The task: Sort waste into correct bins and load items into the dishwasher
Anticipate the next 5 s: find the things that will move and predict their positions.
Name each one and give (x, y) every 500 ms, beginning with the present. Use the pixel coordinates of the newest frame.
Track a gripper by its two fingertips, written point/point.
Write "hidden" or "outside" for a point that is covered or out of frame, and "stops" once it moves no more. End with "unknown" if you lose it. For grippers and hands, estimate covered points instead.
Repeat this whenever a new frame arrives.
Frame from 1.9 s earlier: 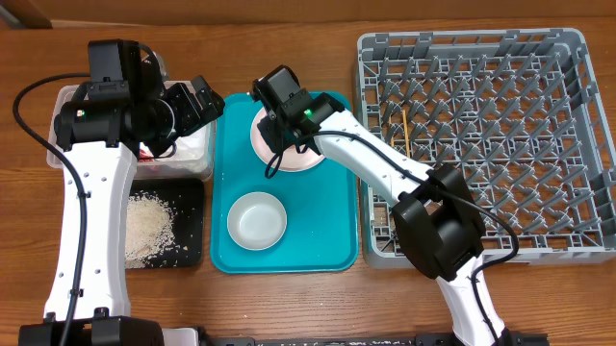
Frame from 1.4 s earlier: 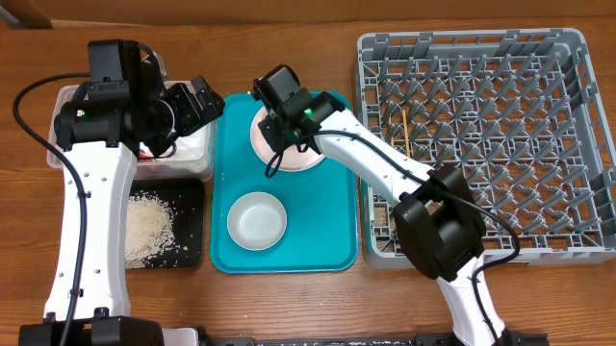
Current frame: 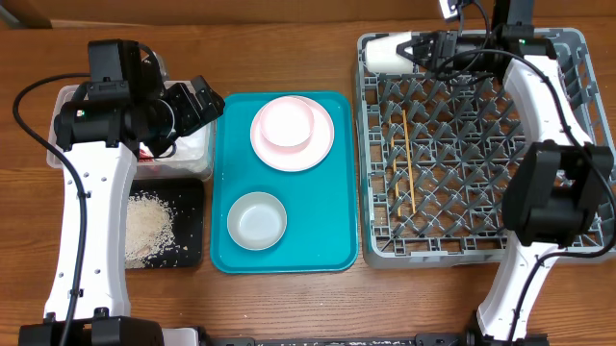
white cup: (389, 54) (390, 69) (388, 71) (388, 71) (400, 63) (404, 70) (408, 77) (411, 82) (413, 83) (416, 79) hidden
robot's right gripper: (398, 53)/(398, 53) (397, 66)/(397, 66) (395, 67)/(395, 67) (393, 72)/(393, 72) (410, 77)/(411, 78) (427, 87)/(428, 89) (445, 74)/(448, 75) (391, 60)/(394, 60) (407, 78)/(409, 78) (426, 82)/(430, 81) (374, 111)/(387, 111)

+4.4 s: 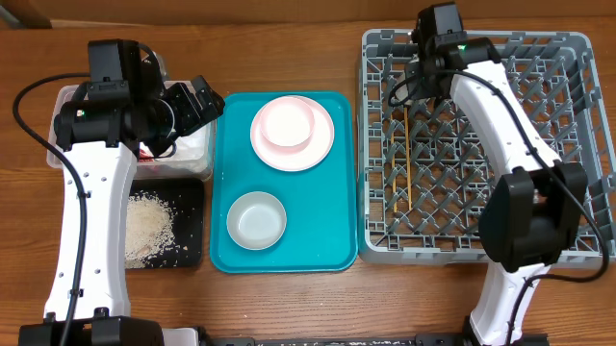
robot's right gripper: (426, 84)/(429, 83) (384, 105)/(395, 104) (357, 134)/(372, 131) (361, 146)/(376, 144) (365, 158)/(372, 157) (364, 156)/(373, 155) (330, 99)/(345, 98) (279, 121)/(296, 115) (262, 142)/(275, 133) (264, 145)/(271, 140) (271, 140)/(271, 140)

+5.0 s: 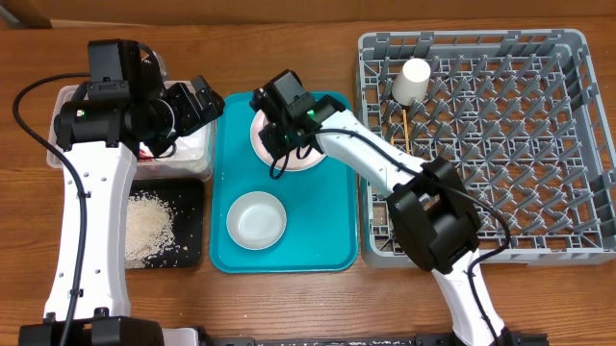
pink bowl: hidden hidden (408, 89) (407, 95) (406, 102) (405, 104) (412, 100) (429, 101) (440, 102) (445, 107) (450, 113)
robot's right gripper: (271, 140)/(271, 140) (287, 113)/(287, 113) (399, 77)/(399, 77) (411, 94)/(411, 94) (412, 94)/(412, 94) (411, 94)/(411, 94) (415, 88)/(415, 88) (440, 84)/(440, 84) (458, 81)/(458, 86) (482, 77)/(483, 89) (504, 86)/(507, 99)

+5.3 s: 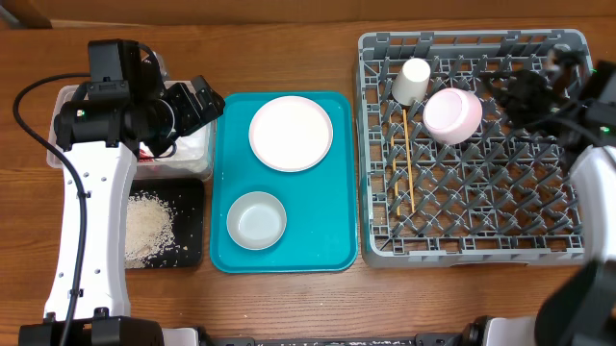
grey bowl: (257, 221) (257, 221) (257, 221) (257, 221) (258, 221) (261, 222) (275, 225) (334, 188) (402, 145) (423, 155) (420, 176)
robot's right gripper: (475, 78)/(486, 87) (311, 133)/(333, 125) (256, 217)/(275, 202) (242, 257)/(256, 237) (251, 253)/(257, 244) (255, 254)/(260, 246) (259, 249)/(259, 248) (276, 189)/(277, 189) (409, 114)/(409, 114) (438, 147)/(438, 147) (429, 167)/(429, 167)

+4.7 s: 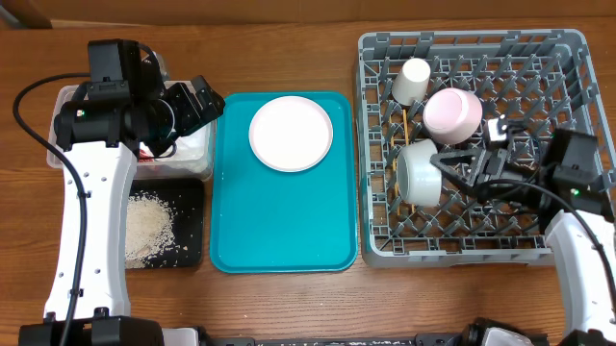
grey bowl: (419, 173) (421, 179) (425, 186) (434, 187) stops
pink plate: (291, 134) (291, 134) (291, 134) (291, 134) (291, 134) (291, 134) (293, 133) (297, 130) (331, 103) (377, 99) (381, 112)
robot's right gripper: (431, 160)/(431, 160) (436, 164)/(436, 164) (463, 154)/(464, 170) (463, 107)/(475, 122) (296, 142)/(333, 126) (269, 170)/(297, 141) (282, 173)/(289, 162) (278, 159)/(278, 159) (302, 106)/(303, 105) (384, 74)/(384, 74) (376, 86)/(377, 86)

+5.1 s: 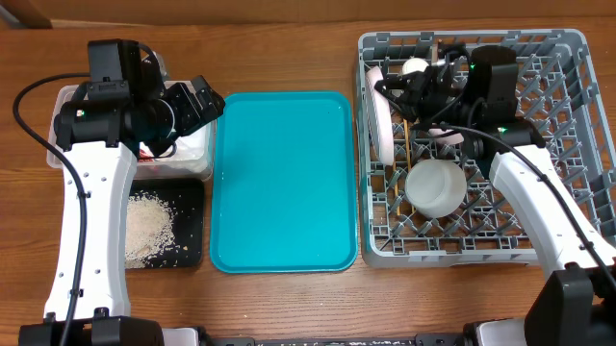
pink plate: (380, 115) (391, 126) (374, 133) (374, 133) hidden (403, 134) stops
robot's right gripper: (378, 87)/(378, 87) (416, 90)/(419, 95) (429, 92)/(443, 101) (341, 121)/(357, 115) (362, 128)/(386, 119) (395, 118)/(423, 113) (420, 87)/(473, 85) (435, 94)/(492, 94) (435, 94)/(492, 94) (479, 91)/(550, 96) (569, 173)/outside

